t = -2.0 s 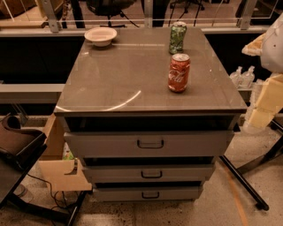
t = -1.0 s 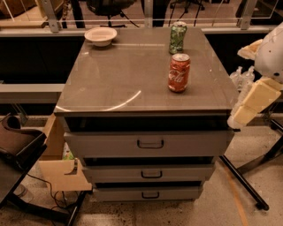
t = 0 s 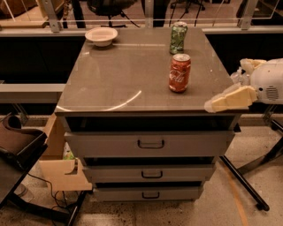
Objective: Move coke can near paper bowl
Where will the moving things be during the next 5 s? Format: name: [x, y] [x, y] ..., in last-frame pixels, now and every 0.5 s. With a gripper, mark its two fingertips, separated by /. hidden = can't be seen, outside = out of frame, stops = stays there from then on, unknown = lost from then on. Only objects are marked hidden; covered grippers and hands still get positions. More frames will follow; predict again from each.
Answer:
red coke can: [179, 73] [179, 73] [179, 73] [179, 73] [179, 73] [179, 73] [179, 73] [179, 73] [179, 73] [176, 74] [172, 75]
robot gripper: [207, 107]/[242, 62] [201, 100]/[239, 58] [192, 97]/[230, 59] [182, 96]/[218, 61] [176, 94]/[211, 63] [172, 93]/[207, 63] [169, 91]/[203, 62] [166, 88]/[197, 62] [163, 84]/[191, 61] [164, 81]/[184, 63] [164, 77]/[176, 66]

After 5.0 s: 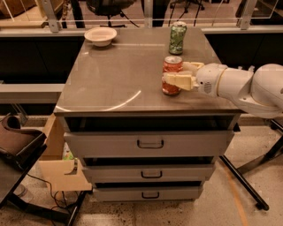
red coke can: [172, 75] [169, 69] [165, 62] [154, 49] [143, 36] [134, 28] [128, 30] [127, 28] [126, 28] [126, 28] [125, 30]
robot gripper: [164, 77]/[176, 66] [161, 71]/[173, 59] [157, 64]/[170, 53] [146, 50]/[158, 40] [134, 36]/[146, 27] [125, 27]/[137, 20] [120, 28]/[132, 21] [119, 26]/[130, 20] [118, 25]/[129, 20] [117, 26]/[129, 21] [117, 27]/[127, 23]

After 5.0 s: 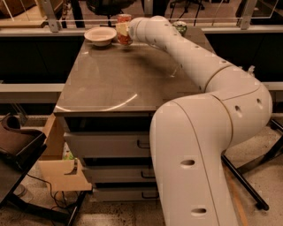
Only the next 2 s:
red coke can: [125, 30] [124, 32] [124, 33] [123, 34] [123, 36]
robot gripper: [117, 27]/[127, 23] [116, 29]/[127, 25] [115, 30]/[126, 26] [113, 30]/[127, 26] [107, 32]/[128, 24]

